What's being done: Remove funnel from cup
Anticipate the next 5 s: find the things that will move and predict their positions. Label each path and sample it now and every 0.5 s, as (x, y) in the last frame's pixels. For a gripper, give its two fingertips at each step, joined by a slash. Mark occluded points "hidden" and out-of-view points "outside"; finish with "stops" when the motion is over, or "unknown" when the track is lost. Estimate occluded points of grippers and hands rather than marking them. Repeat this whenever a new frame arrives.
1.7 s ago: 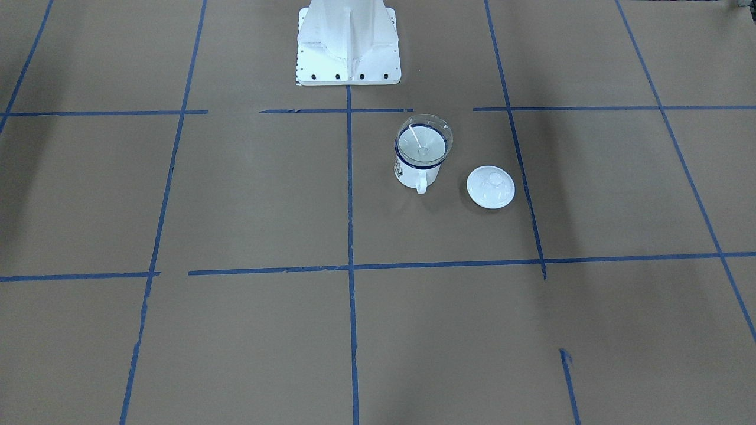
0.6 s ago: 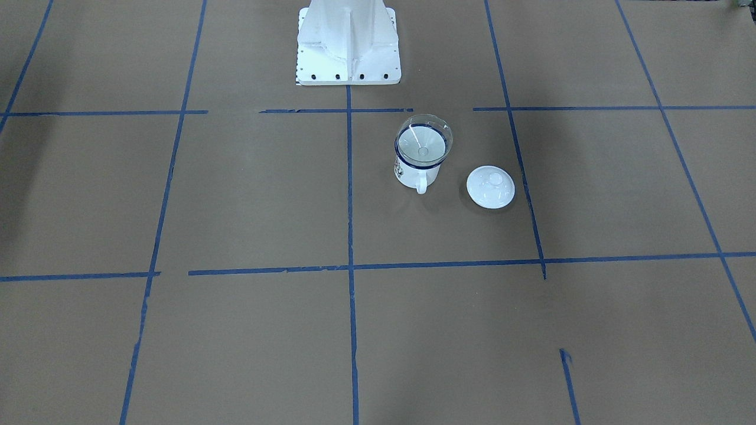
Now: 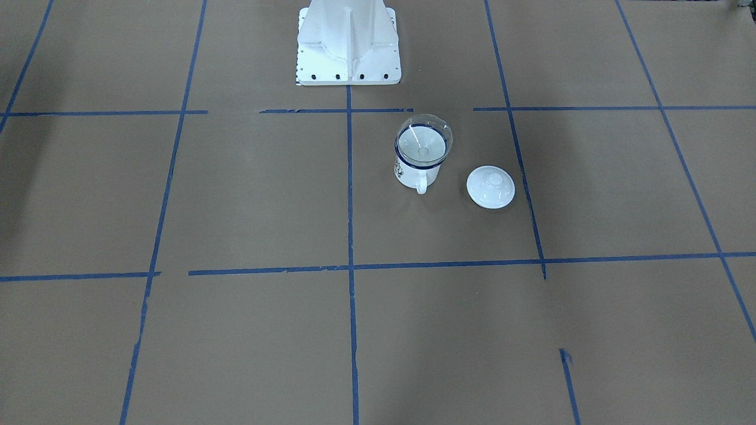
clear plastic funnel: (423, 142) (423, 142) (423, 142) (423, 142) (423, 142) (423, 142) (424, 142) (425, 142) (436, 149) (457, 164) (477, 179)
robot's left gripper: outside/(711, 145) (606, 147)/(557, 136) (520, 138)/(471, 125) (453, 145)/(404, 140) (422, 143)/(378, 143) (417, 144)/(381, 145) (415, 148)/(393, 149) (406, 148)/(400, 148) (401, 133)/(400, 133) (429, 110)/(427, 110) (449, 163)/(447, 163)

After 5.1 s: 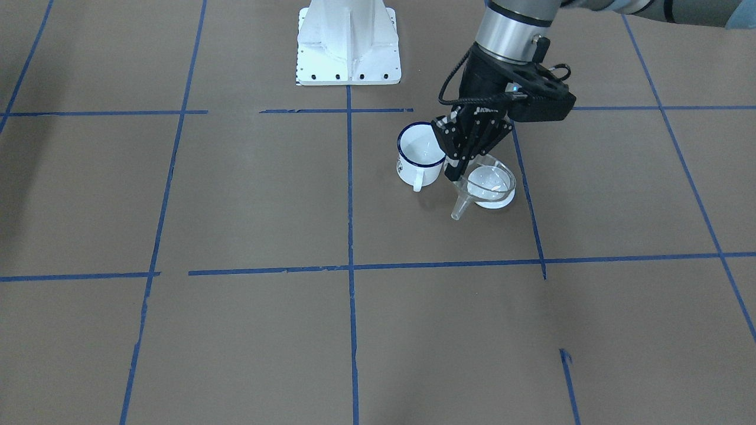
clear plastic funnel: (483, 183) (502, 267) (501, 294) (496, 304) (492, 302) (488, 300) stops
robot's left gripper: (457, 189)/(455, 189) (489, 266)/(488, 267) (503, 311)/(502, 312) (491, 307)/(491, 308) (488, 305)/(486, 308) (490, 289)/(477, 302) (496, 253)/(468, 265) (506, 202)/(466, 209) (503, 172)/(461, 174) (509, 179)/(469, 182) (514, 184)/(478, 187)

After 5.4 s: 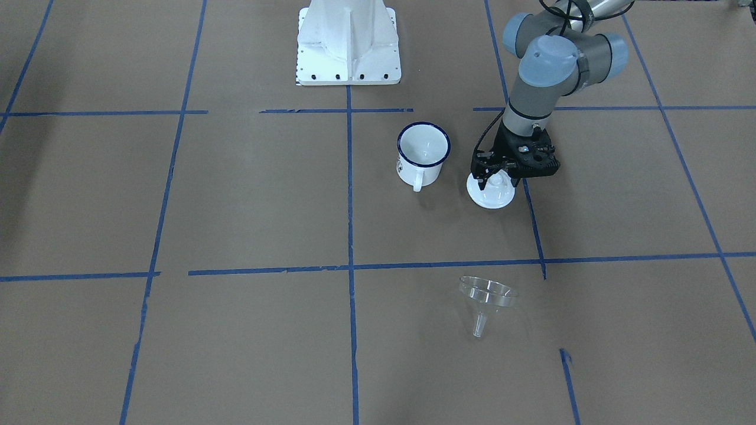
white round lid: (490, 187) (490, 187) (489, 180) (488, 161) (488, 142) (469, 141) (447, 142) (425, 144) stops
robot's left gripper: (514, 187)/(482, 190) (506, 186)/(483, 188) (502, 185)/(486, 186) (510, 175)/(494, 176) (516, 140)/(499, 143) (455, 130)/(439, 134) (441, 141)/(425, 145) stops

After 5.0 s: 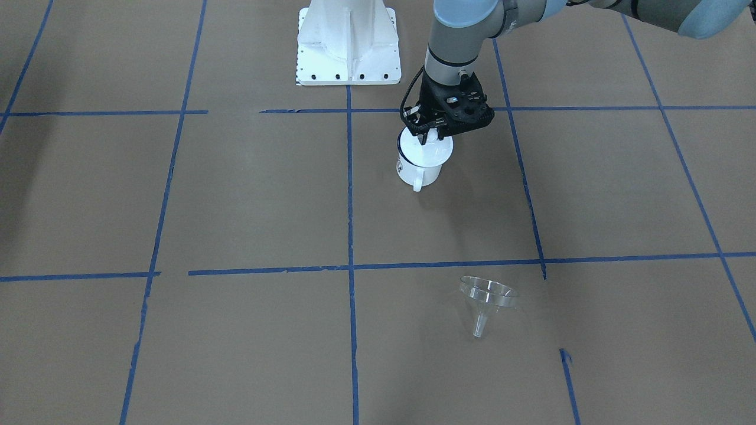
robot's left gripper: (439, 141)/(423, 145) (438, 138)/(422, 142) (437, 137)/(421, 141) (435, 136)/(420, 139) (439, 134)/(424, 137) (438, 131)/(422, 135) (435, 130)/(420, 134) (435, 131)/(420, 135) (435, 132)/(420, 136) (436, 132)/(419, 136) (447, 126)/(408, 135)

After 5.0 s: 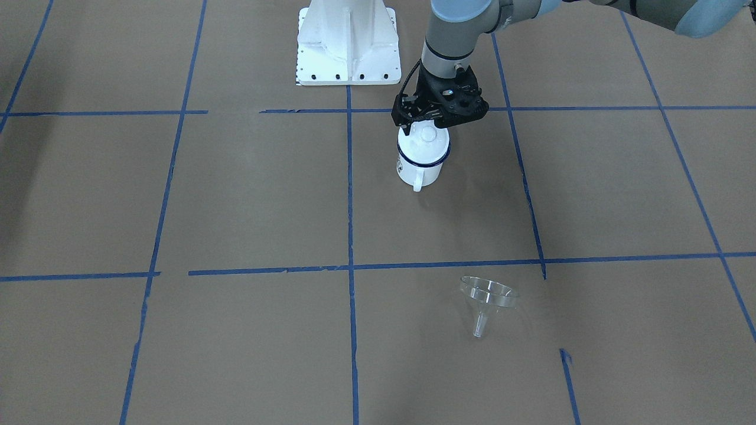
robot's left gripper: (447, 126)/(408, 135) (444, 122)/(404, 131) (431, 113)/(391, 121) (426, 111)/(387, 119) (422, 112)/(383, 119) (420, 117)/(381, 124) (421, 119)/(382, 125) (419, 120)/(381, 126) (419, 119)/(380, 125) (435, 115)/(395, 120) (494, 142)/(447, 143)

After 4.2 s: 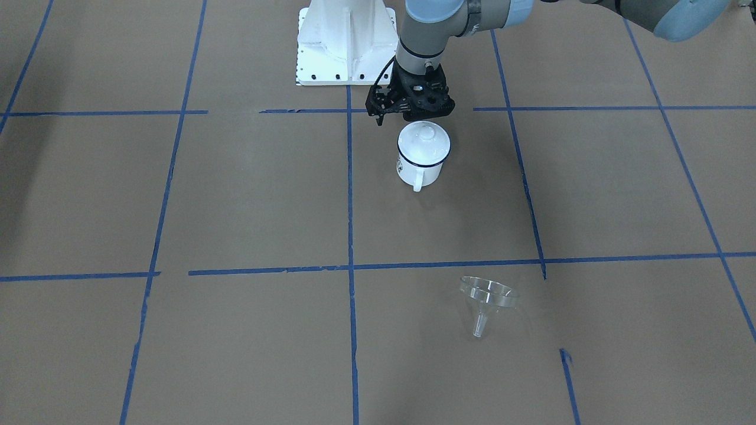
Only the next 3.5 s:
robot's left gripper: (420, 117)/(381, 123) (450, 121)/(408, 125) (526, 156)/(476, 155) (660, 196)/(600, 194) outside/(733, 189) outside outside outside

